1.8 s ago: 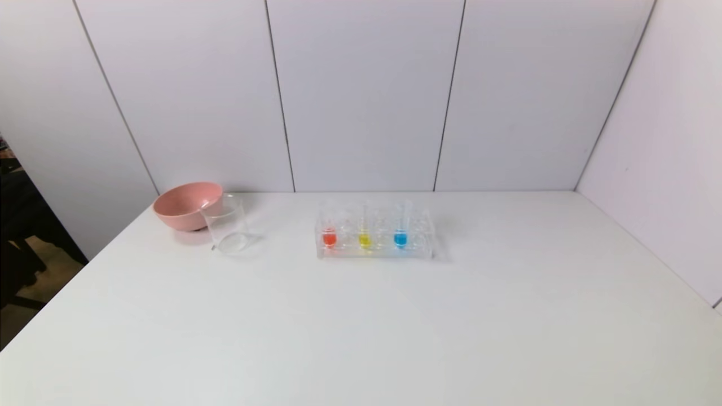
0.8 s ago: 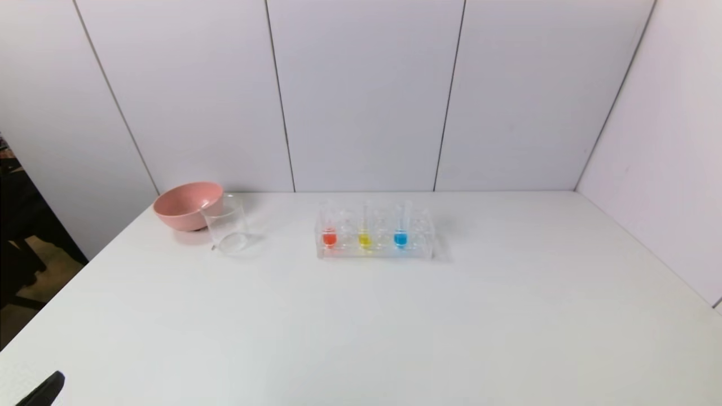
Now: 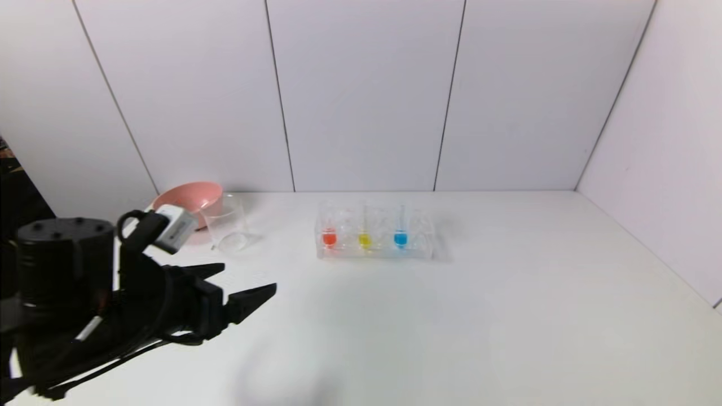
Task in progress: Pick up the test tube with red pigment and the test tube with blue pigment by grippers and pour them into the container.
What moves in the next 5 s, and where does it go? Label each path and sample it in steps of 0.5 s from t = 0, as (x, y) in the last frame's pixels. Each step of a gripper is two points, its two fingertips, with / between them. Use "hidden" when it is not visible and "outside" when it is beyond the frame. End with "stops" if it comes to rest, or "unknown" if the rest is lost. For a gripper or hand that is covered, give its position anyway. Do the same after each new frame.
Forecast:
test tube with red pigment: (328, 227) (328, 227) hidden hidden hidden hidden hidden hidden (288, 188) (193, 191) (151, 193)
robot's left gripper: (219, 270)/(266, 287) (292, 222)/(344, 228) (297, 221)/(347, 223) (302, 213)/(350, 214) (307, 215)/(347, 216) (322, 215)/(333, 215) (323, 200)/(334, 200) (323, 174)/(335, 174) (291, 176)/(302, 178) (182, 178)/(191, 179) (140, 181)/(147, 183)

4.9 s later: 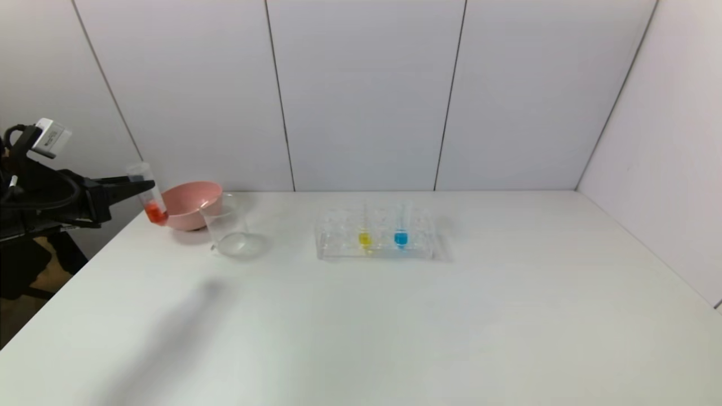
test tube with red pigment: (149, 194) (163, 189) (169, 192) (175, 197) (180, 201) (177, 202) (176, 204) (178, 204) (177, 205) (180, 205) (170, 202)
robot's left gripper: (140, 181)/(147, 183) (157, 176)/(163, 179) (173, 177)/(179, 180) (176, 188)/(183, 193) (187, 186)/(192, 194) (185, 189)/(188, 198) (187, 192)/(190, 201) (188, 194)/(191, 203) (189, 196)/(190, 206) (189, 195)/(190, 205) (181, 194)/(182, 204)

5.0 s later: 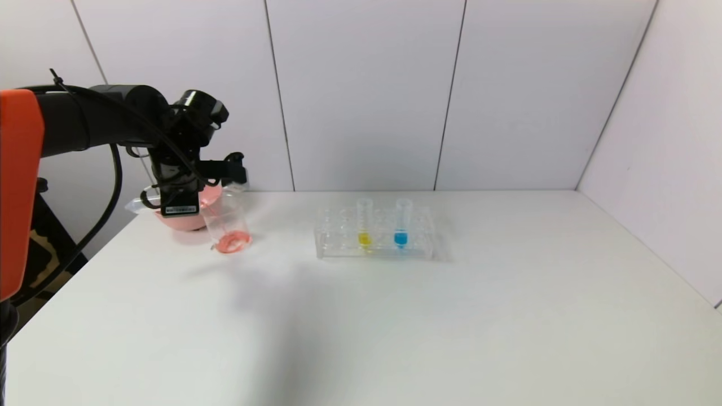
test tube with red pigment: (170, 202) (173, 199) (180, 197) (192, 191) (193, 188) (159, 198) (130, 192) (147, 177) (164, 179) (176, 192) (191, 209)
robot's left gripper: (181, 194)/(182, 204) (182, 190)/(183, 200) (189, 189)/(189, 200) (203, 181)/(207, 190) (195, 165)/(206, 169) (153, 187)/(166, 188) (114, 183)/(129, 182) (136, 162)/(149, 160) (157, 169)/(168, 167) (154, 172)/(177, 170) (149, 169)/(197, 166)

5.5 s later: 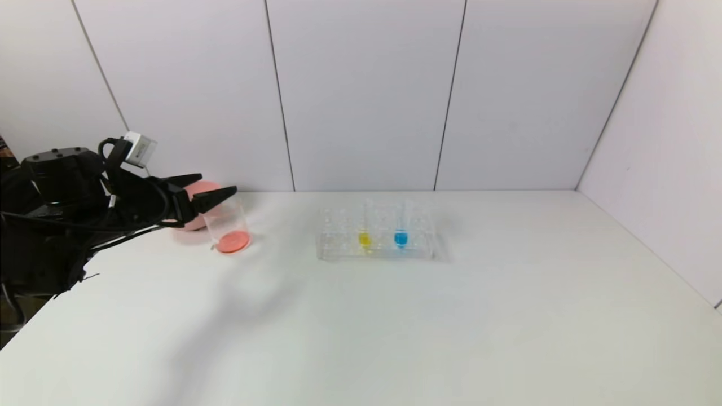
robot's left gripper: (196, 177)/(228, 186) (282, 226)/(299, 264) (372, 249)/(423, 293) (396, 218)/(456, 227) (391, 225)/(445, 225) (386, 213)/(434, 213) (383, 209)/(428, 209) (382, 208)/(426, 209) (382, 208)/(423, 208) (396, 209)/(408, 209) (396, 208)/(409, 208)

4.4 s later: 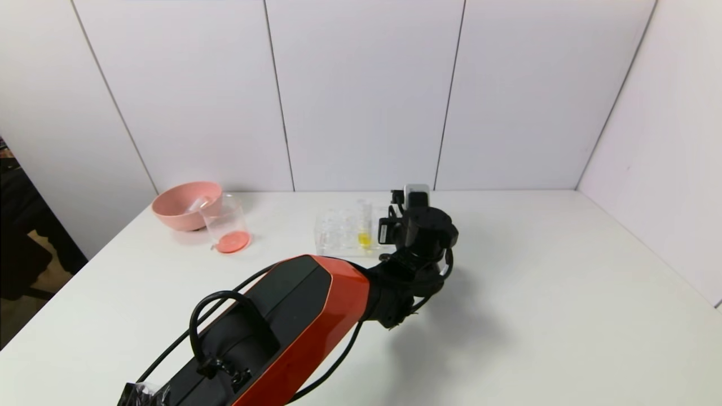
test tube with blue pigment: hidden hidden hidden hidden hidden (329, 217) (196, 205) (111, 204) (138, 192) (153, 189) (160, 190)
robot's left gripper: (393, 209)/(411, 209) (396, 209)/(408, 209) (398, 185)/(411, 185) (399, 167)/(413, 166) (401, 177)/(416, 178) (353, 198)/(366, 204) (220, 187)/(228, 192) (131, 185)/(137, 191) (153, 172)/(157, 175) (179, 185)/(186, 190) (180, 186)/(187, 193)

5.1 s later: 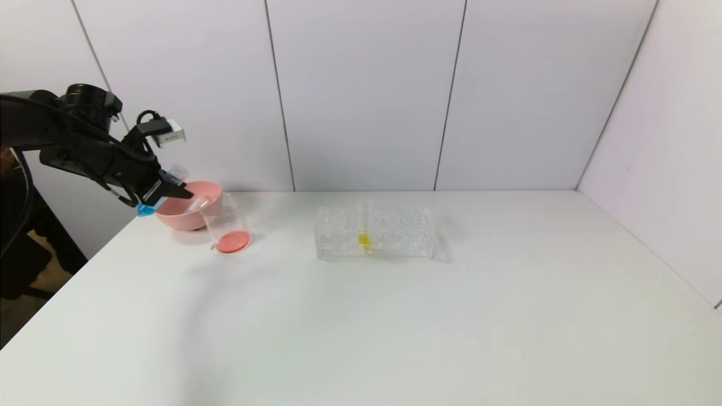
test tube with blue pigment: (161, 191) (167, 189) (173, 187) (177, 185) (172, 191) (170, 196) (169, 195) (168, 194) (169, 189) (172, 181) (165, 178)
robot's left gripper: (181, 186)/(187, 193) (189, 180)/(194, 189) (202, 178)/(206, 189) (199, 179)/(203, 191) (189, 188)/(192, 199) (185, 192)/(187, 204) (183, 191)/(185, 204) (181, 191)/(182, 203) (183, 187)/(184, 200) (183, 179)/(187, 191) (198, 147)/(210, 151)

